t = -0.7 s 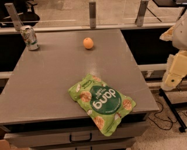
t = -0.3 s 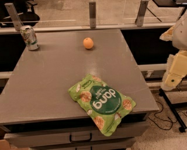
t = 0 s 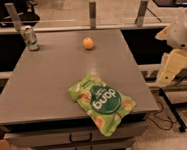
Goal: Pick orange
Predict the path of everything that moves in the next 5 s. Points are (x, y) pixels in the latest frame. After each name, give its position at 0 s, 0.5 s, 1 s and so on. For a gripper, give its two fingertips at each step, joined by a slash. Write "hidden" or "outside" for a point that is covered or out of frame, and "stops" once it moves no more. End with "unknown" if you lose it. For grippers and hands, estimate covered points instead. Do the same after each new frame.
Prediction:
orange: (88, 43) (88, 43) (88, 43) (88, 43) (88, 43) (88, 43) (88, 43) (88, 43) (86, 42) (82, 39) (72, 34)
robot gripper: (159, 85)/(156, 37) (132, 70)/(133, 31) (116, 62)/(119, 29) (106, 58)/(111, 28) (97, 55)/(106, 28) (91, 53)/(100, 29) (87, 51)/(95, 32) (85, 50)/(90, 37) (83, 48)/(87, 38) (79, 45)/(82, 36) (70, 40)/(72, 30)

